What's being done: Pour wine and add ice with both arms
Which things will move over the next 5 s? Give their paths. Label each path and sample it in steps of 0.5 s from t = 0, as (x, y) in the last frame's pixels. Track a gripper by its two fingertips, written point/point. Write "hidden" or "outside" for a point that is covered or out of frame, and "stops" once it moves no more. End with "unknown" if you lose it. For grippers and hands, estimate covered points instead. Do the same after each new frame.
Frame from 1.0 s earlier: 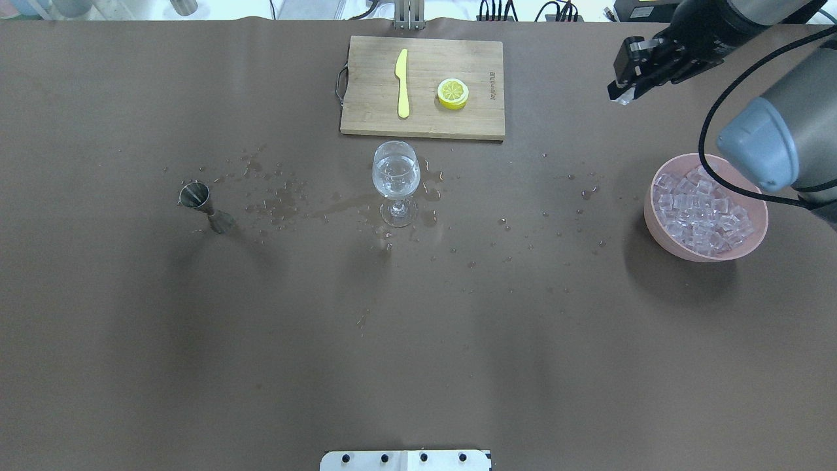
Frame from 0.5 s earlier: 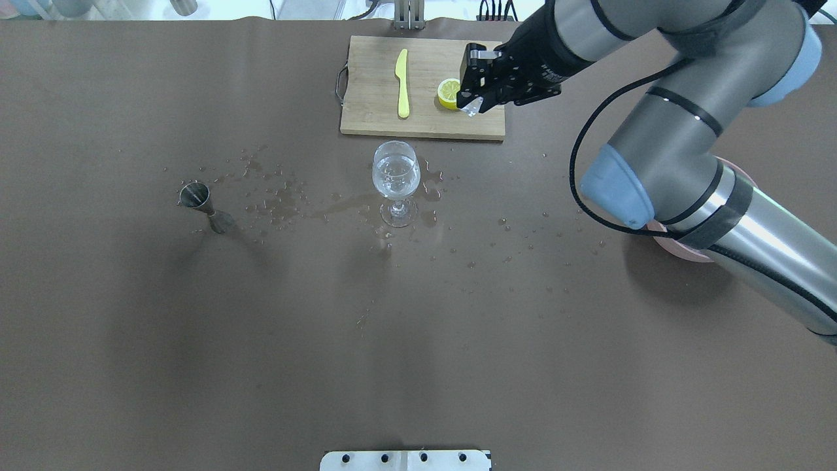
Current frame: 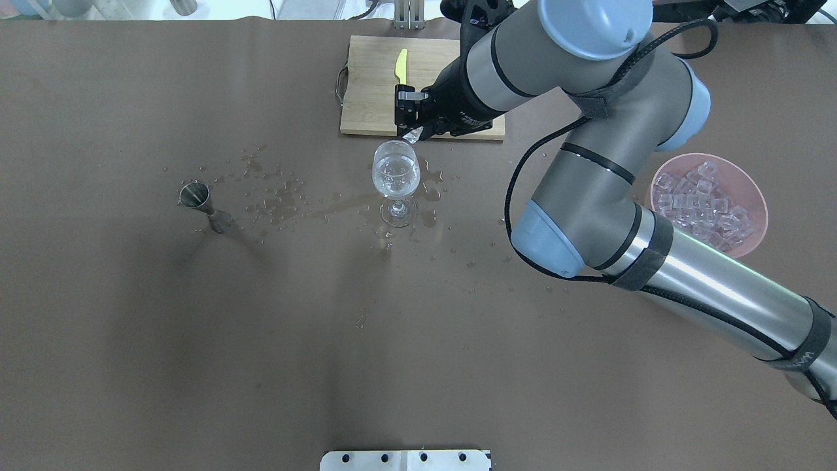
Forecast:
clear ice cube: (412, 135) (406, 147) (401, 159) (395, 171) stops
robot's right gripper: (401, 131)/(419, 135) (392, 136)/(411, 139) (386, 138)/(413, 143) (389, 126)/(445, 139) (552, 94)/(606, 103) (737, 111)/(791, 102) outside outside outside outside outside

